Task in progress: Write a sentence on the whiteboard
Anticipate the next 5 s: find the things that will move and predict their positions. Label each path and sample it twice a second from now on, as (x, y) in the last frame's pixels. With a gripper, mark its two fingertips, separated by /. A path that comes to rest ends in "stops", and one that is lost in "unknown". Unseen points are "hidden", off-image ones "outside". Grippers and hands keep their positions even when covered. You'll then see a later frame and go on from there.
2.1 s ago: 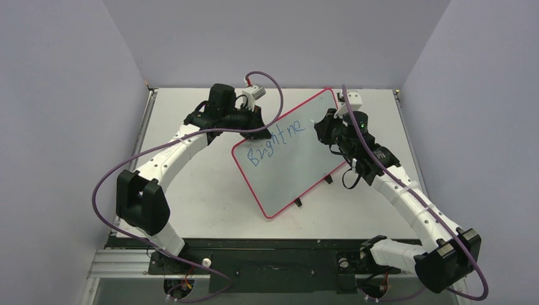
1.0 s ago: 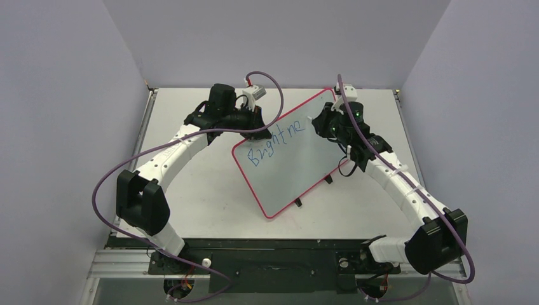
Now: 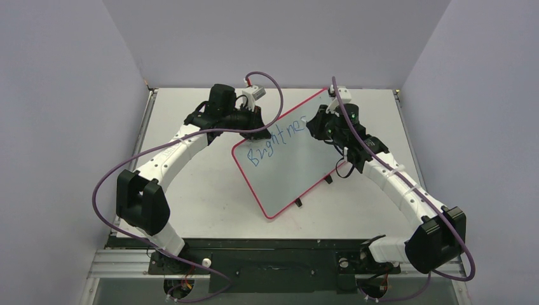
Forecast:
white marker with blue ink: (313, 125) (317, 126) (319, 128) (317, 131) (324, 124) (328, 121) (327, 118) (325, 119) (324, 121) (323, 122) (328, 123)
robot's right gripper: (308, 125)/(310, 125) (312, 126)/(314, 126) (314, 129)/(316, 129) (311, 130)/(313, 130) (320, 122)/(322, 122) (324, 119)/(326, 119) (322, 116)/(324, 116) (317, 114)/(319, 114) (314, 118)/(316, 118) (319, 121)/(320, 121) (322, 123)/(324, 123)

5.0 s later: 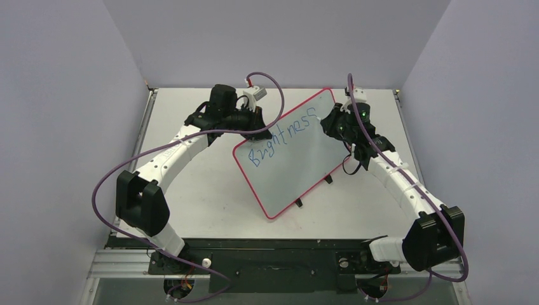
red-framed whiteboard: (296, 152) (296, 152) (296, 152) (295, 154) (294, 154) (291, 153) (288, 150) (286, 148) stops
white marker with blue ink: (328, 123) (326, 127) (329, 125) (322, 140) (307, 159) (289, 175) (281, 179) (275, 185) (270, 185) stops
robot's left gripper: (270, 135)/(272, 136) (270, 135)/(272, 136) (271, 135)/(272, 136) (269, 135)/(271, 137) (268, 136)/(269, 137) (265, 136)/(267, 137) (260, 133)/(263, 134) (259, 131)/(261, 132) stops
robot's right gripper: (322, 122)/(324, 123) (320, 127)/(322, 127) (325, 123)/(327, 123) (316, 139)/(318, 139) (302, 157)/(304, 156) (283, 174)/(284, 173) (276, 177)/(278, 176) (270, 183)/(272, 182) (264, 184)/(266, 183) (264, 178)/(266, 177) (266, 182)/(268, 181)

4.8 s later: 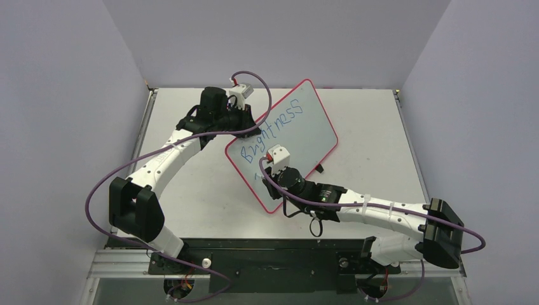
white marker with blue ink: (269, 181) (272, 188) (273, 186) (270, 184) (262, 180) (269, 177) (277, 175) (278, 175) (276, 178) stops
robot's right gripper: (264, 179)/(266, 178) (269, 190)/(271, 189) (269, 184)/(271, 182) (265, 180)/(267, 178) (258, 178)/(259, 177) (260, 177)/(262, 175) (273, 170)/(275, 169) (270, 177)/(272, 176) stops

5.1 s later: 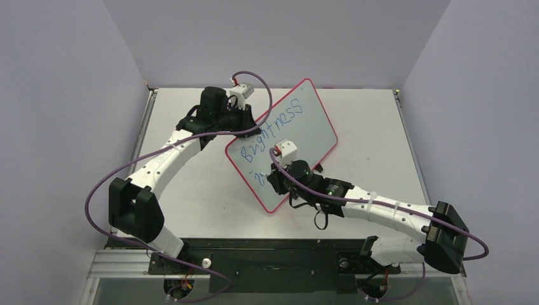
white marker with blue ink: (274, 179) (272, 172) (274, 173) (280, 173) (284, 169) (281, 163) (281, 164) (283, 165) (283, 158) (284, 158) (289, 168)
robot's right gripper: (269, 177)/(271, 176) (268, 169)/(270, 168) (269, 169)/(271, 168) (275, 176)/(277, 175) (282, 170)/(284, 169) (276, 161)/(278, 160) (276, 162)/(278, 161) (279, 165)/(281, 164) (278, 155)/(280, 154) (279, 155)/(281, 155) (284, 168)/(286, 167)

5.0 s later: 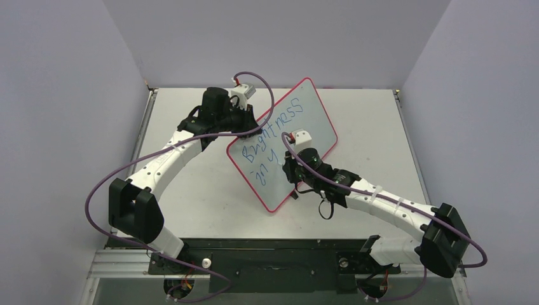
white marker with blue ink: (289, 169) (285, 174) (286, 165) (296, 157) (296, 157) (289, 155) (289, 155) (291, 159) (291, 158) (290, 154) (290, 152)
robot's right gripper: (284, 168)/(286, 167) (282, 178)/(284, 177) (276, 161)/(278, 160) (295, 152)/(297, 152) (292, 154)/(294, 154) (284, 154)/(286, 153) (283, 153)/(284, 152) (285, 159)/(287, 159) (288, 158)/(290, 157) (286, 151)/(288, 150) (284, 152)/(286, 151)

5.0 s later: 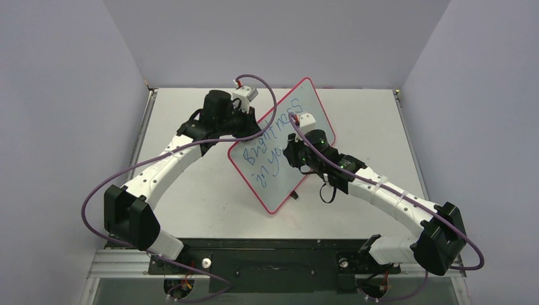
white marker with blue ink: (290, 152) (288, 153) (292, 149) (292, 150) (292, 152) (294, 154) (294, 148) (293, 144) (296, 149) (299, 151) (298, 141)
robot's right gripper: (284, 152)/(286, 151) (283, 153)/(285, 152) (289, 147)/(291, 146) (288, 149)/(290, 149) (288, 150)/(290, 150) (290, 154)/(292, 154) (290, 147)/(292, 146) (289, 143)/(291, 143) (291, 149)/(293, 148) (295, 152)/(297, 151) (294, 137)/(296, 137)

